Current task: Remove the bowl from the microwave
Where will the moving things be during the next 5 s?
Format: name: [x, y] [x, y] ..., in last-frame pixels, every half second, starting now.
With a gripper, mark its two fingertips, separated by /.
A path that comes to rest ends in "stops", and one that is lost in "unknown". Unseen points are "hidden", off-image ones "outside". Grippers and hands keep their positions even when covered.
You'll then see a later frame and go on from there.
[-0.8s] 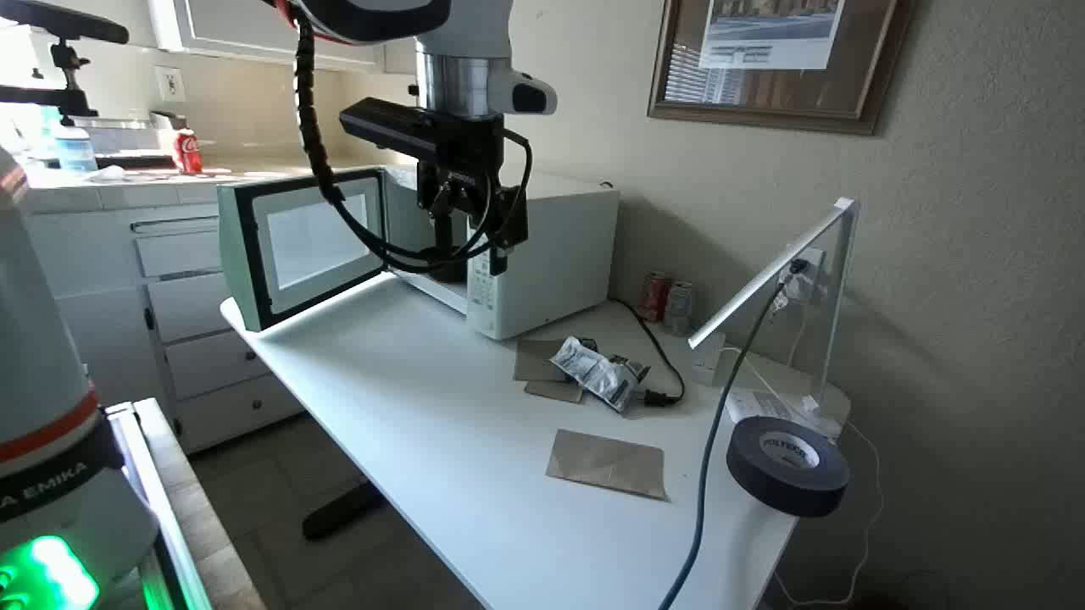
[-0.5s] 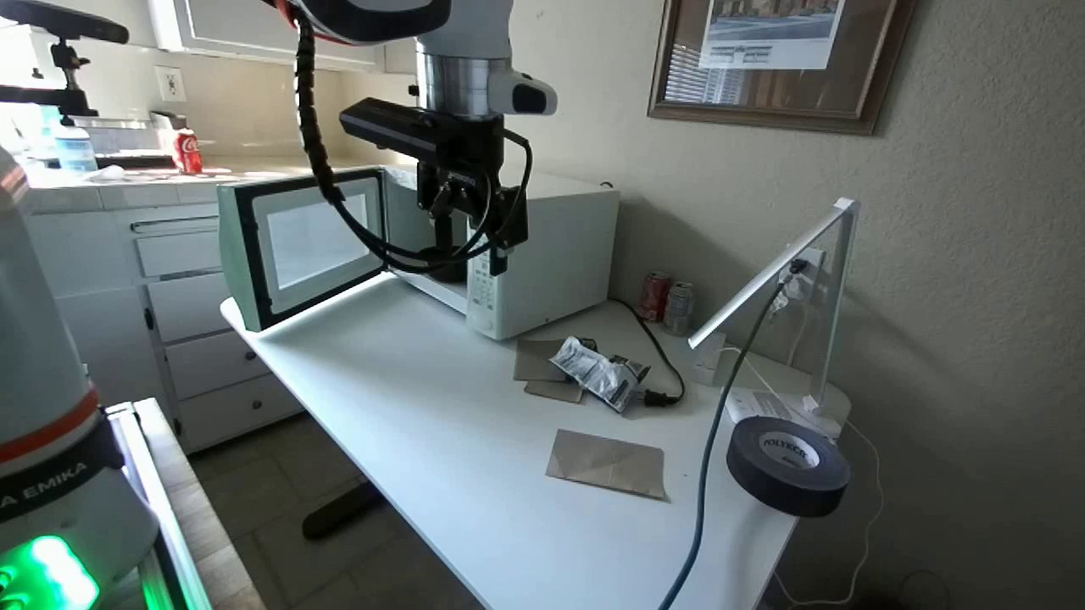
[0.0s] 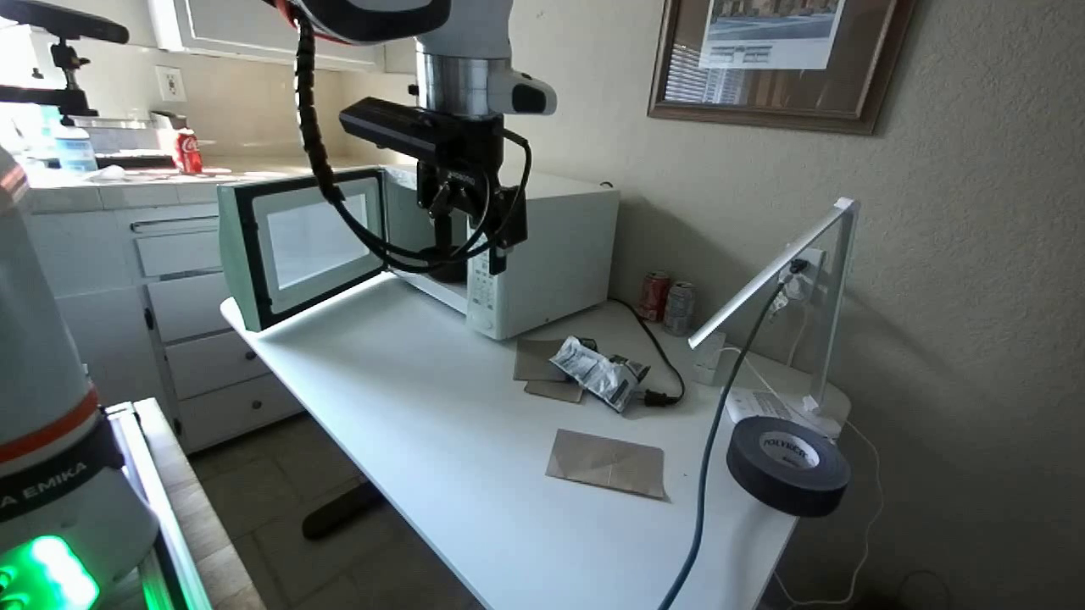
gripper: [497, 272]/[447, 248] [414, 265]/[373, 235] [375, 256]/[345, 227] [385, 257]/[358, 229] [403, 247]/[382, 218] [370, 246]/[359, 215] [376, 258]/[371, 227] [396, 264]/[389, 234] [405, 271]/[400, 241] [421, 285]/[418, 256] [429, 279]/[425, 250]

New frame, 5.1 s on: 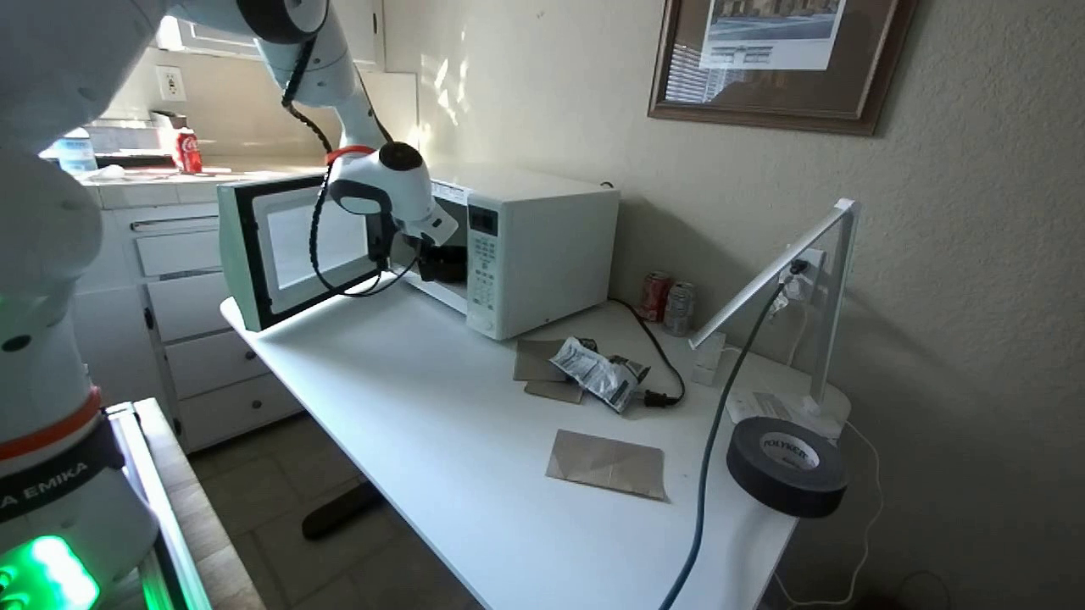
black bowl: [448, 263] [448, 263] [448, 263] [448, 263] [443, 261] [430, 263] [416, 265] [398, 269] [402, 298] [405, 330] [402, 344]
gripper: [431, 279]/[426, 250] [436, 273]/[434, 260] [437, 268]/[437, 266] [440, 268]/[440, 265] [440, 266]/[440, 263] [433, 264]/[432, 262] [417, 260]/[417, 258] [404, 269]/[403, 267] [403, 298]/[403, 295] [409, 330]/[409, 327] [406, 349]/[406, 340]

